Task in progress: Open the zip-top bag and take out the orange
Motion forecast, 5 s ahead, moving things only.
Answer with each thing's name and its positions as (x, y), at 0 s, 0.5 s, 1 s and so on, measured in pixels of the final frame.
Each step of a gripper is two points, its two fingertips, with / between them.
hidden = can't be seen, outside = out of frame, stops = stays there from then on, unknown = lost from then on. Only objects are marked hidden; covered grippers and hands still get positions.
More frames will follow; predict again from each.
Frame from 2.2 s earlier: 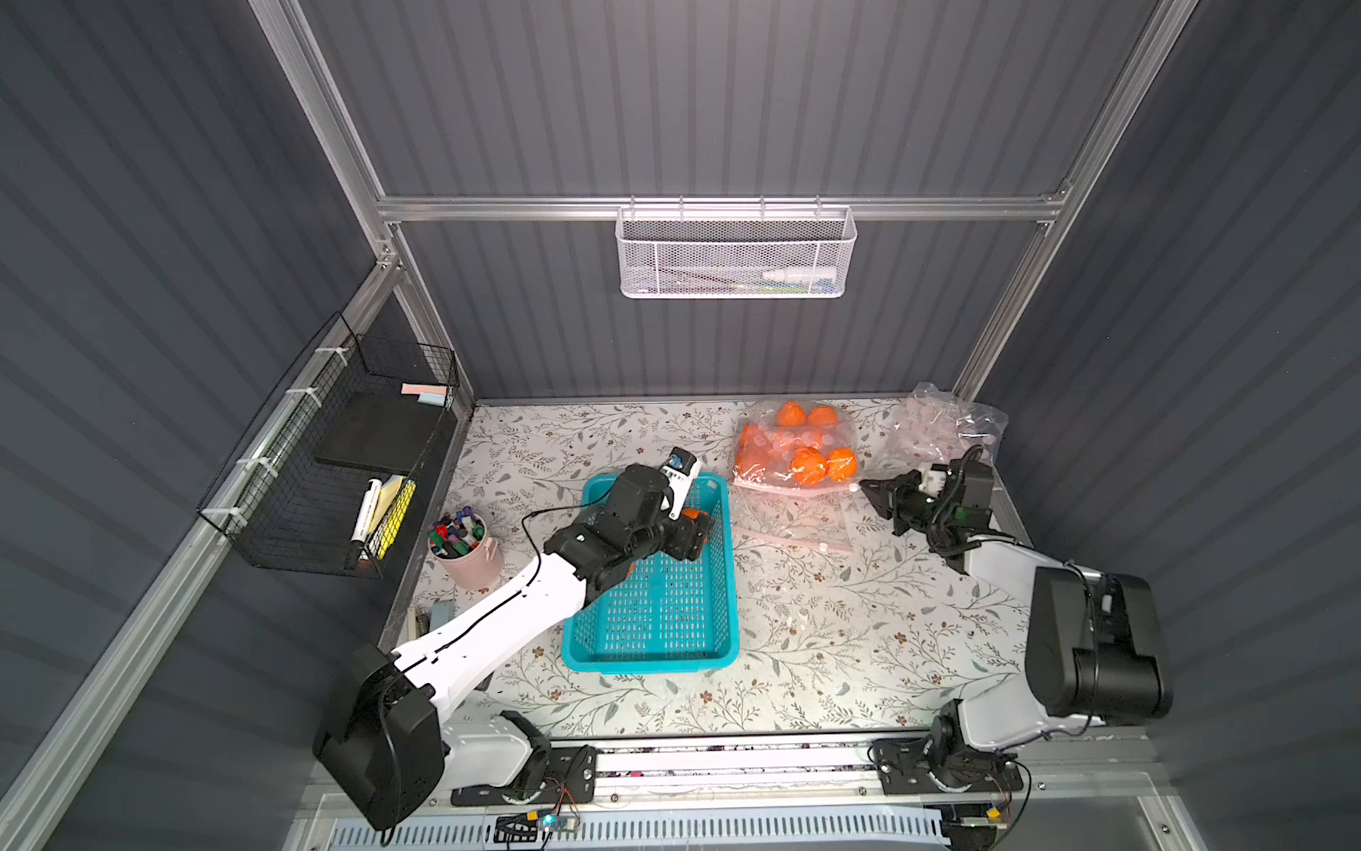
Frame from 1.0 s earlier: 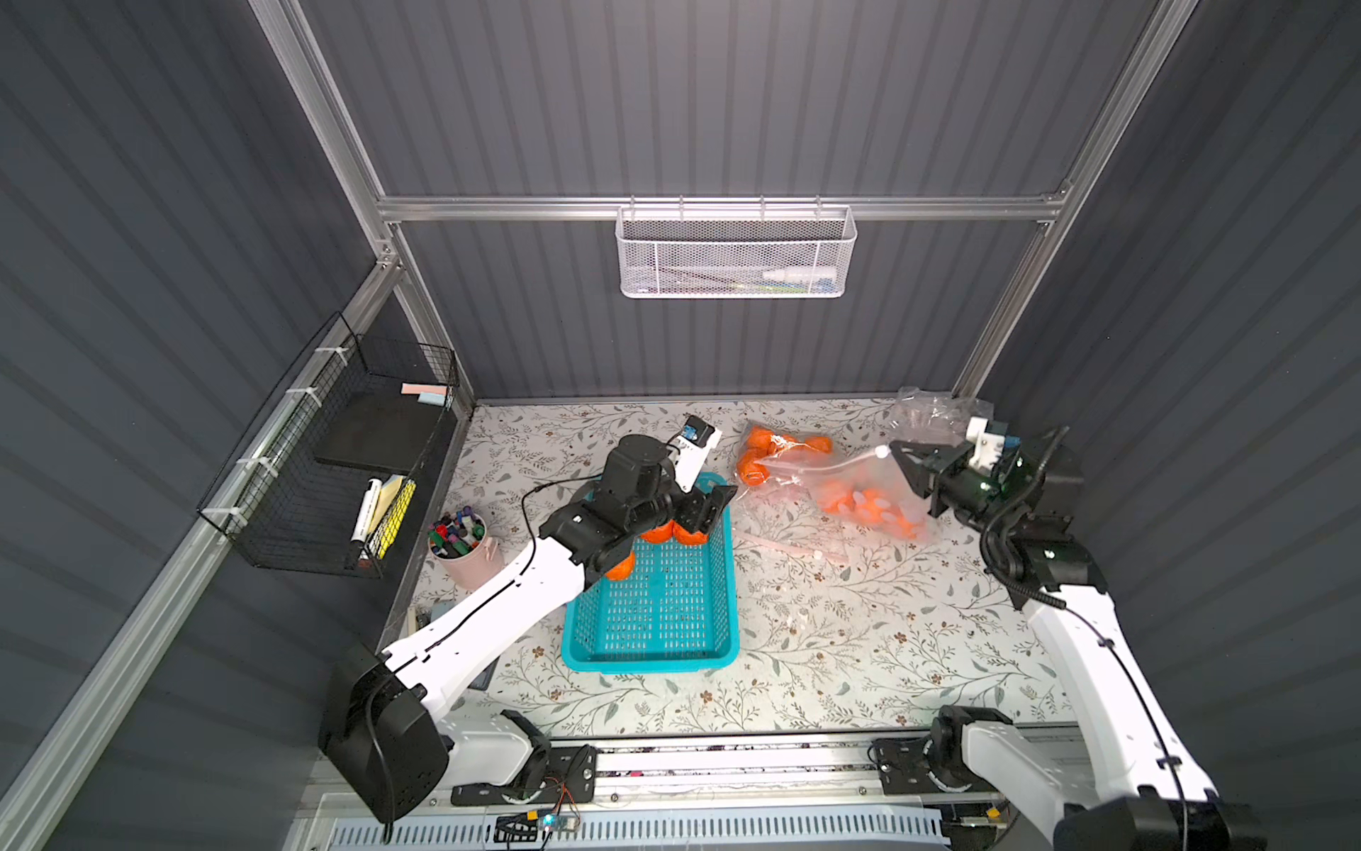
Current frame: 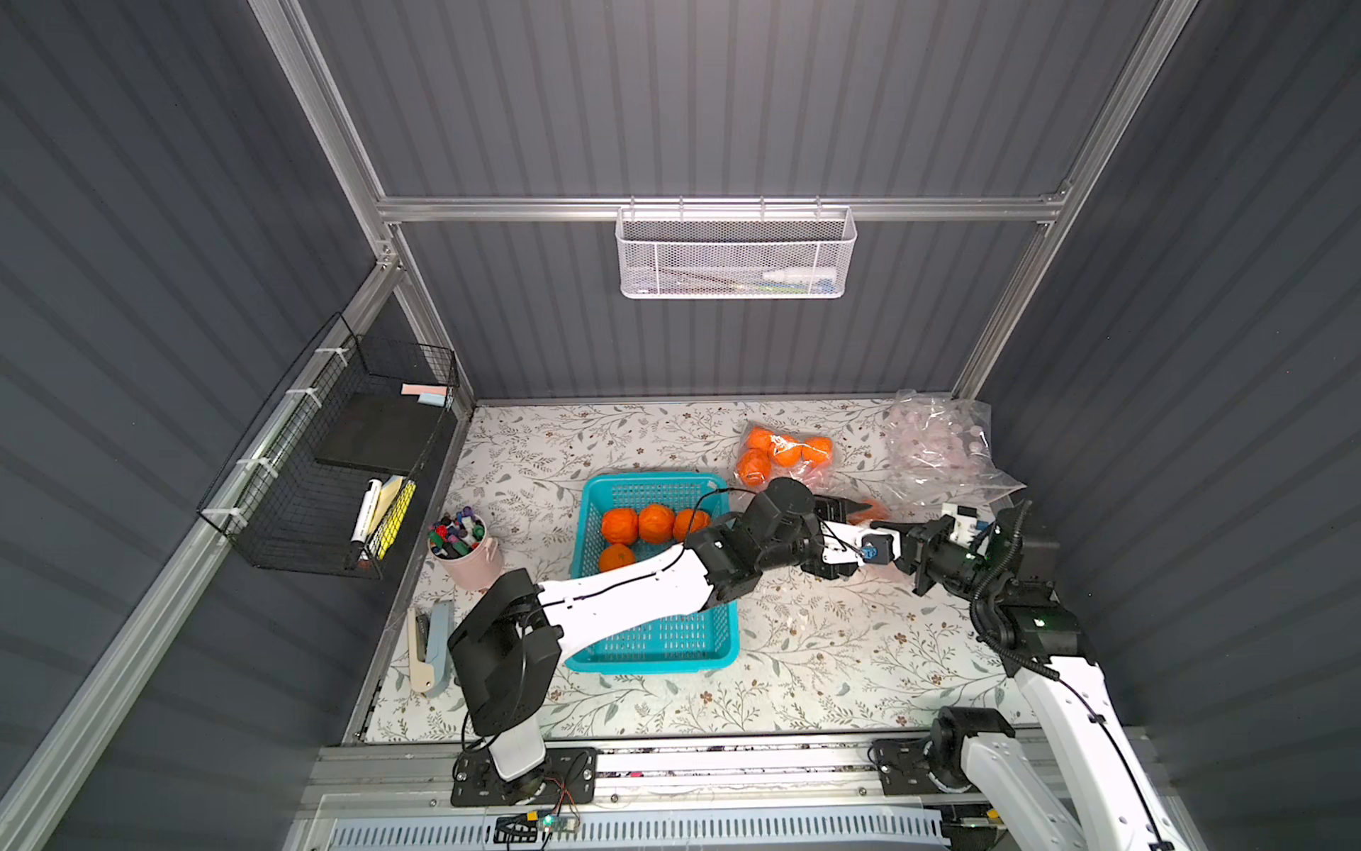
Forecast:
clear zip-top bag: (868, 540) (868, 540) (868, 540) (868, 540) (868, 540) (871, 535) (876, 524) (880, 508) (880, 500) (879, 504) (876, 515)
orange: (891, 568) (891, 568) (891, 568) (891, 568) (891, 568) (894, 561) (899, 552) (907, 534) (910, 522) (910, 525) (910, 536)
robot's left gripper: (867, 507)/(871, 545) (859, 517)/(863, 540) (857, 524)/(858, 531) (858, 518)/(862, 533) (861, 524)/(863, 531) (862, 511)/(864, 516) (854, 490)/(856, 496) (830, 472)/(832, 478) (801, 479)/(803, 485) (789, 479)/(797, 503) (806, 437)/(825, 485)
robot's right gripper: (872, 526)/(872, 526) (870, 527)/(870, 527) (870, 525)/(870, 525) (869, 524)/(869, 524) (869, 524)/(869, 524) (872, 504)/(872, 504) (897, 480)/(897, 480) (943, 450)/(943, 450) (951, 447)/(951, 447) (953, 447)/(953, 448) (940, 470)/(940, 470)

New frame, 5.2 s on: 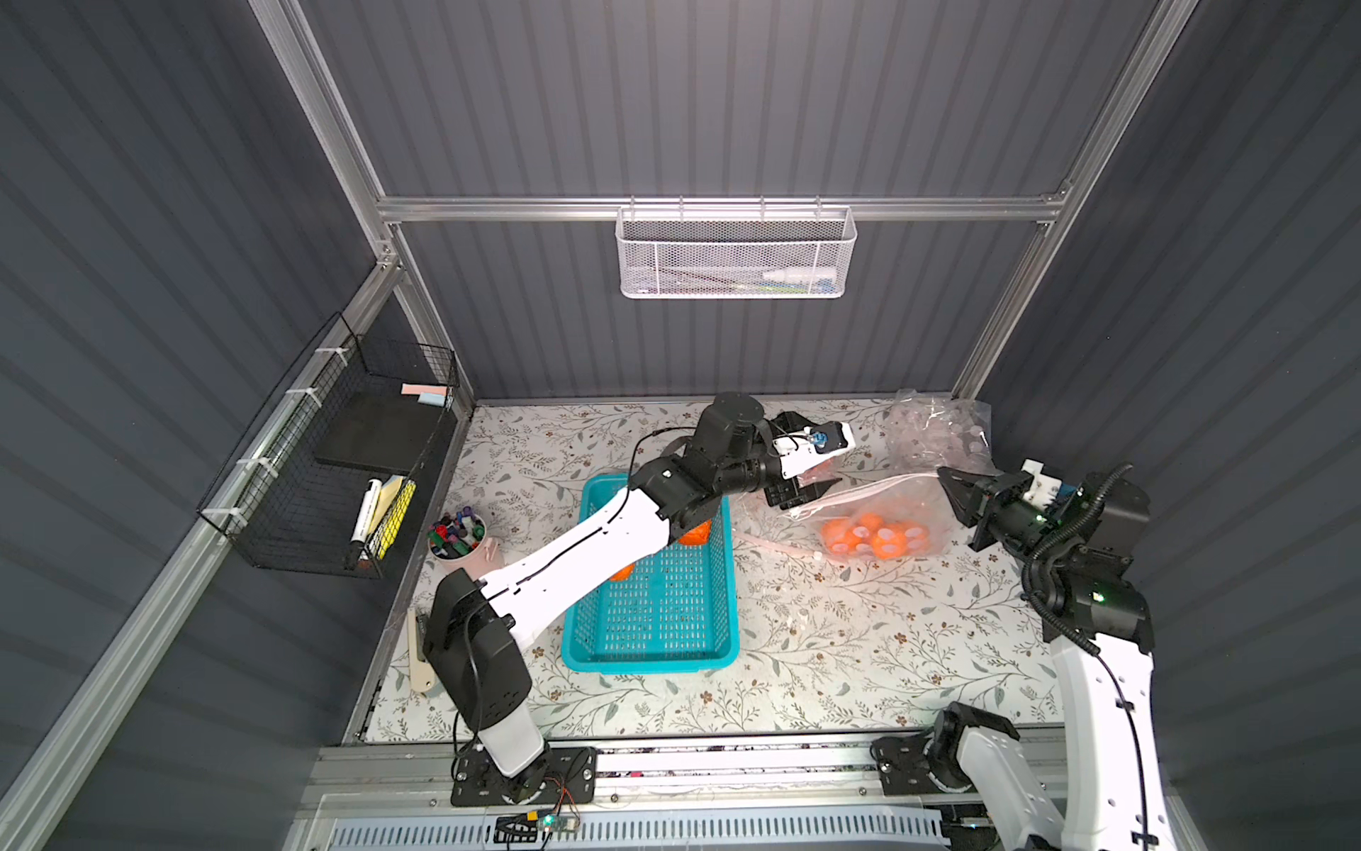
clear zip-top bag: (874, 519) (876, 517) (876, 517) (876, 517) (876, 519) (876, 542) (876, 580) (876, 598) (873, 596) (872, 594) (872, 585)
orange: (885, 545) (885, 545) (885, 545) (885, 545) (883, 546) (879, 557) (877, 571) (878, 572) (869, 572) stops
robot's left gripper: (825, 436)/(841, 482) (858, 478)/(865, 506) (861, 478)/(867, 500) (862, 484)/(867, 505) (859, 485)/(861, 491) (843, 516)/(843, 516) (840, 651)/(840, 651) (826, 652)/(826, 652) stops
robot's right gripper: (939, 471)/(939, 471) (937, 472)/(937, 472) (936, 473)/(936, 473) (935, 473)/(935, 473) (935, 473)/(935, 474) (953, 446)/(958, 472) (914, 515)/(936, 538) (889, 530)/(920, 545) (882, 531)/(913, 539) (886, 543)/(886, 543) (910, 498)/(910, 498)

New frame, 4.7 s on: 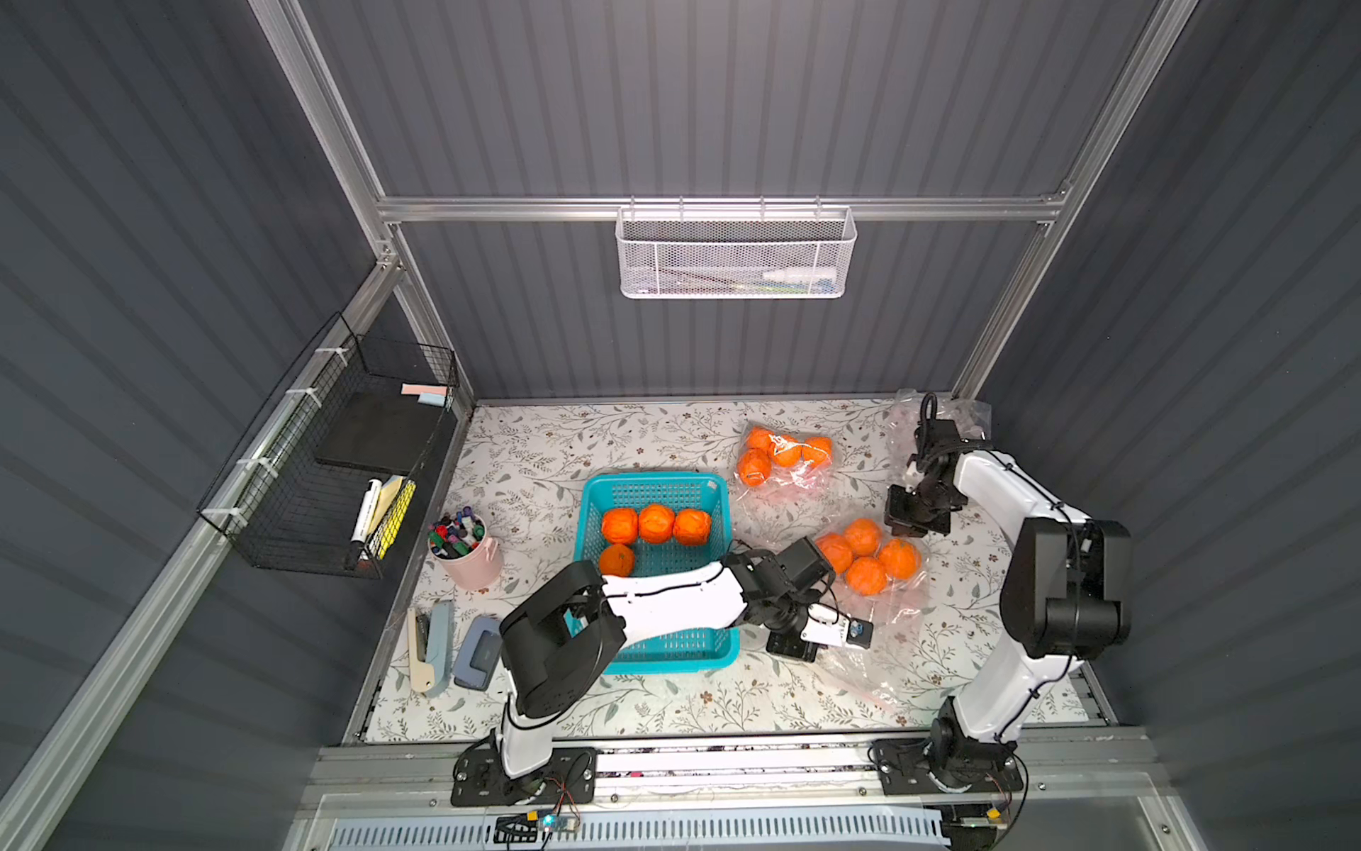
orange: (865, 577) (869, 587) (854, 605) (854, 614) (857, 613) (859, 613) (854, 620) stops
orange: (899, 560) (898, 563) (879, 574) (871, 580) (875, 581) (876, 581) (871, 586) stops
orange: (831, 551) (835, 562) (832, 569) stops
orange: (863, 536) (858, 531) (849, 535) (841, 541) stops
robot's left gripper: (824, 647)/(824, 647) (822, 644)/(822, 644) (823, 637)/(823, 637) (822, 634)/(822, 634) (821, 634)/(821, 635) (821, 621)/(819, 638) (819, 583)/(833, 606) (828, 670)/(829, 672) (829, 658)/(830, 659) (837, 643)/(839, 645) (824, 648)/(828, 653)
robot's right gripper: (892, 531)/(892, 531) (915, 498)/(915, 498) (914, 493)/(914, 493) (924, 502)/(934, 507) (909, 496)/(924, 504) (869, 547)/(874, 551) (859, 555)/(862, 557) stops

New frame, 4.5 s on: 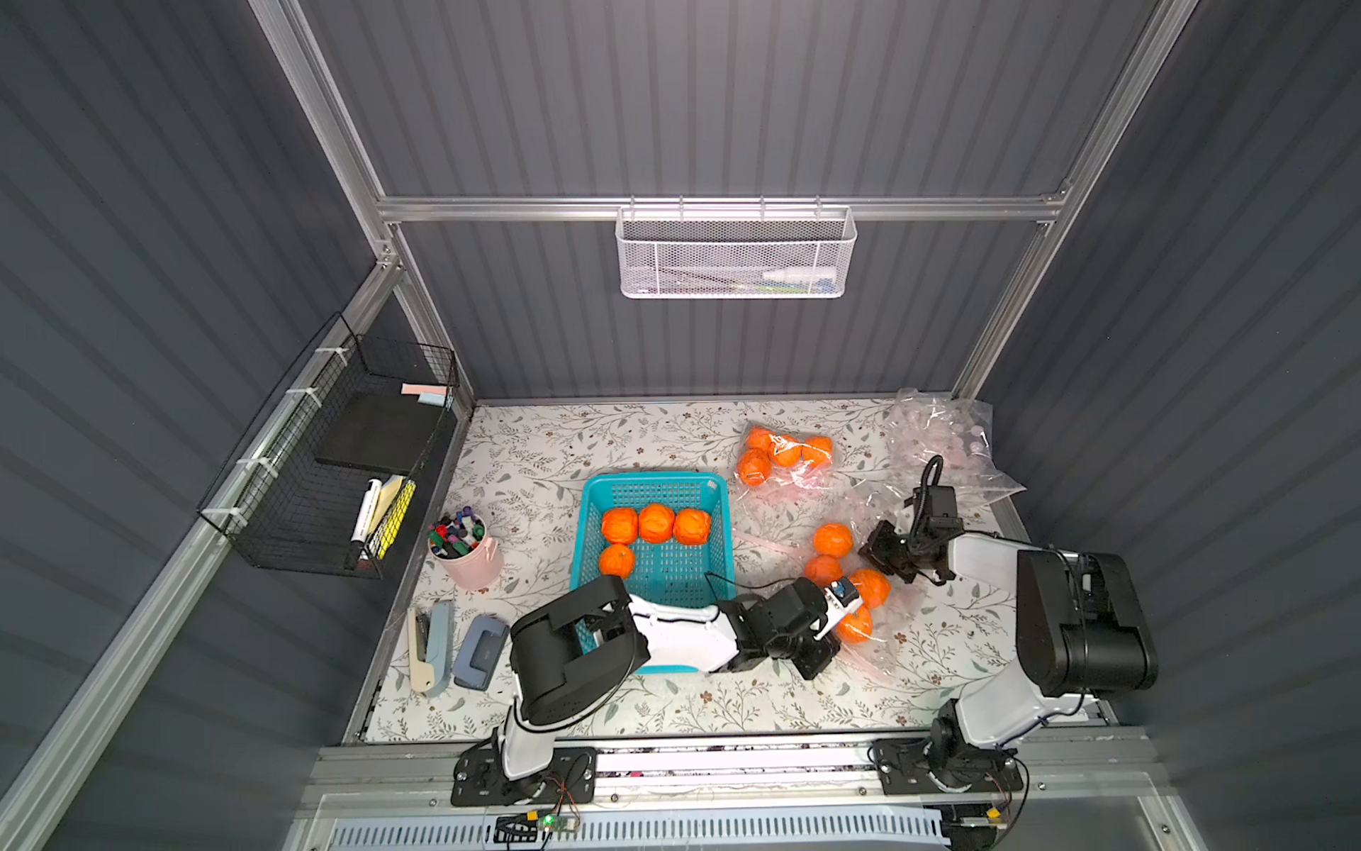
orange: (853, 623) (853, 623) (853, 623) (856, 622) (858, 619) (858, 620) (814, 596) (745, 543) hidden hidden hidden
robot's left gripper: (837, 643)/(839, 645) (824, 648)/(828, 653) (824, 633)/(838, 647) (824, 617)/(848, 641) (836, 603)/(865, 637) (843, 615)/(863, 639) (831, 636)/(850, 663) (746, 564)/(772, 583) (651, 540)/(679, 548) (636, 556)/(664, 565) (629, 556)/(665, 568)

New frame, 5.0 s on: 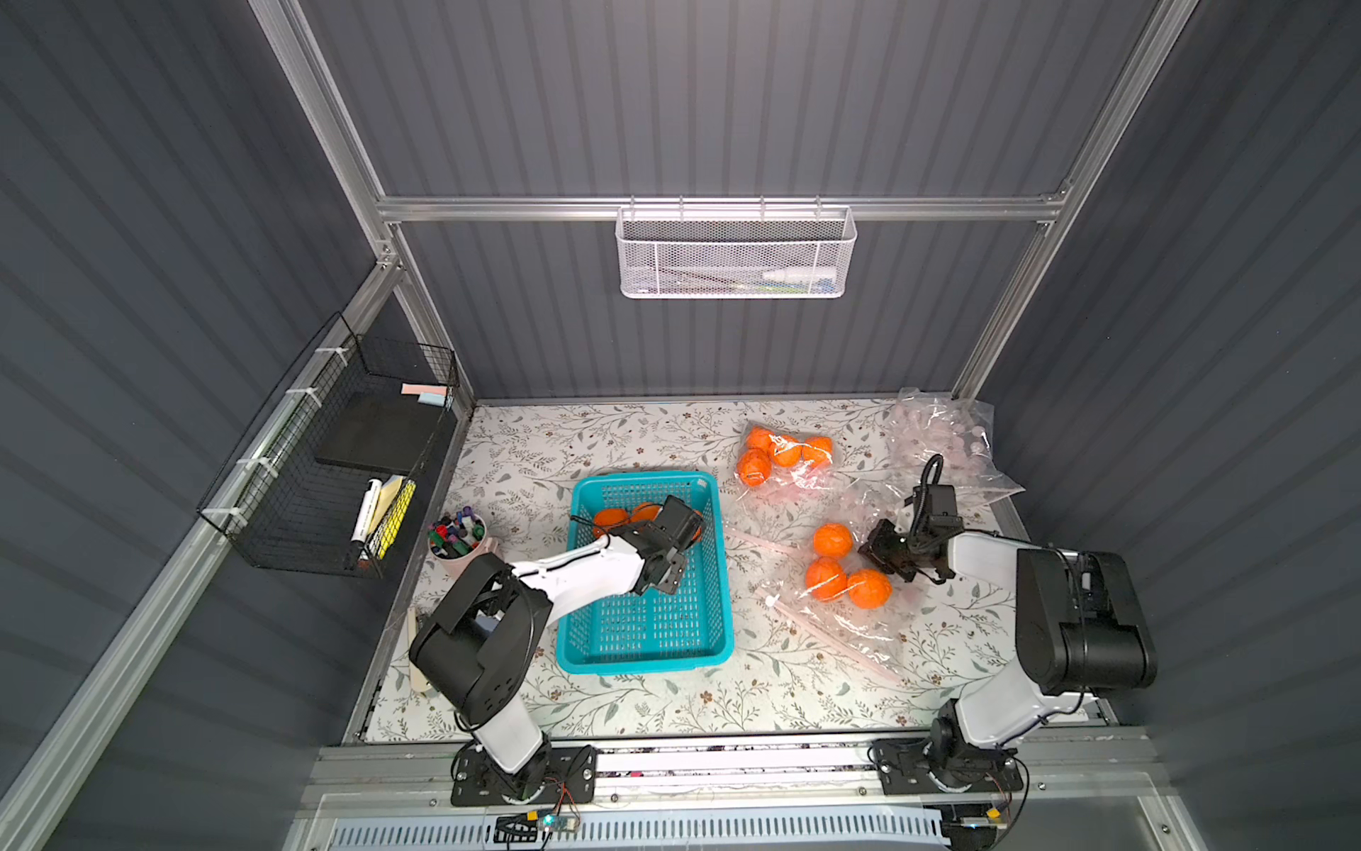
orange: (868, 589) (868, 589) (868, 589) (869, 589) (869, 589) (870, 589) (870, 589) (864, 608) (854, 623) (848, 624) (836, 626)
robot's left gripper: (628, 555)/(665, 568) (663, 532)/(690, 543) (822, 676)/(825, 682) (829, 657)/(831, 660) (825, 644)/(827, 647) (828, 638)/(833, 644) (827, 623)/(846, 641) (831, 614)/(854, 637) (823, 610)/(854, 641) (846, 607)/(866, 630) (834, 621)/(854, 645)
robot's right gripper: (859, 550)/(862, 552) (859, 550)/(862, 552) (859, 550)/(862, 552) (859, 550)/(862, 552) (859, 550)/(862, 552) (859, 550)/(862, 552) (860, 552)/(862, 554) (865, 572)/(869, 575) (834, 593)/(837, 595) (835, 604)/(837, 605) (844, 601)/(845, 602)

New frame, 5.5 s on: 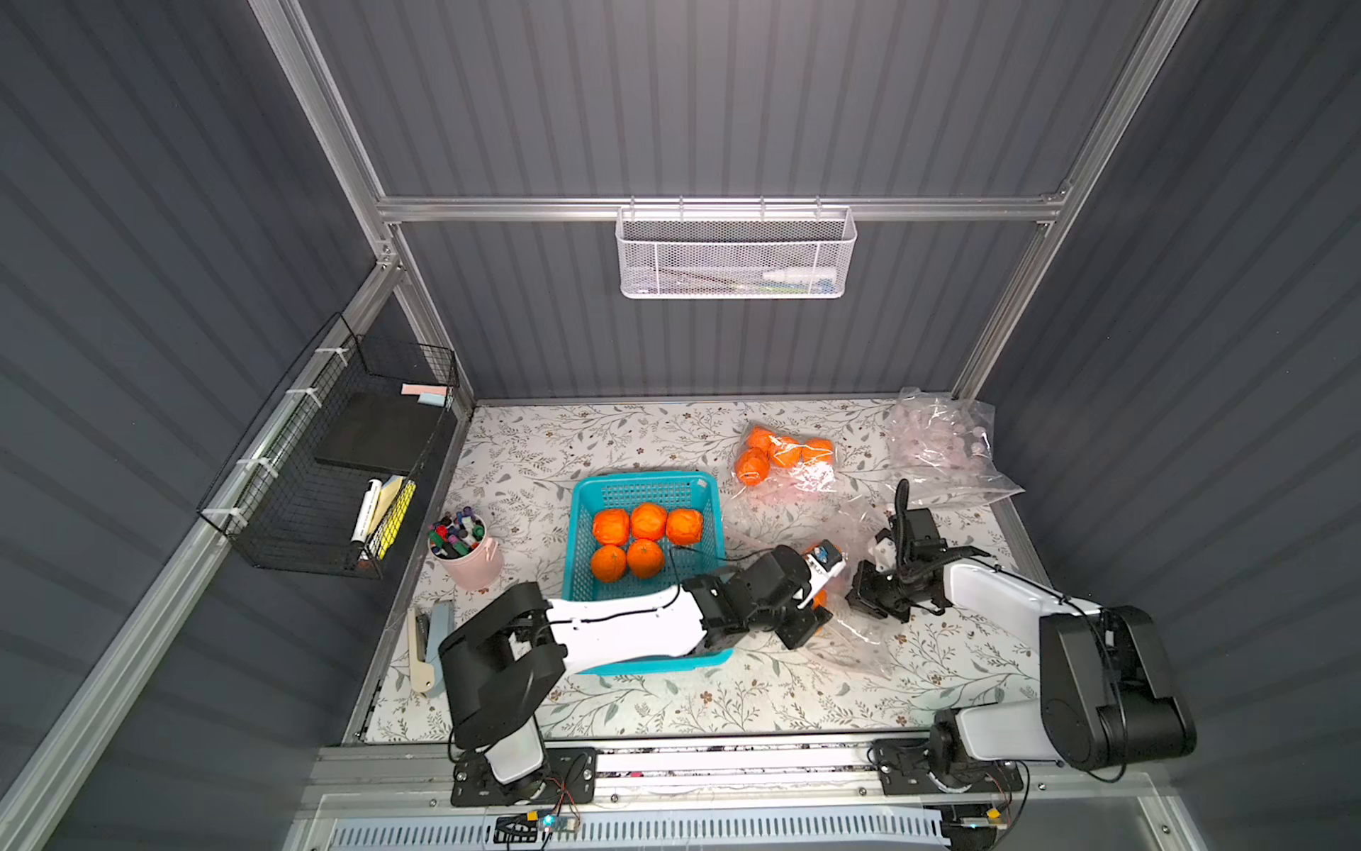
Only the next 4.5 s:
orange: (817, 598) (749, 549) hidden hidden hidden (687, 564) stops
robot's left gripper: (806, 592)/(828, 615) (737, 536)/(763, 551) (669, 541)/(696, 549) (679, 538)/(704, 546) (675, 540)/(708, 551) (675, 527)/(711, 539) (792, 603)/(808, 624) (793, 630)/(805, 646) (791, 630)/(810, 654) (794, 643)/(808, 662)
robot's right gripper: (845, 602)/(846, 602) (845, 602)/(846, 602) (845, 603)/(846, 604) (845, 603)/(846, 604) (845, 603)/(846, 604) (845, 603)/(846, 604) (847, 570)/(855, 574) (825, 529)/(832, 534) (822, 557)/(825, 559) (820, 556)/(821, 557)

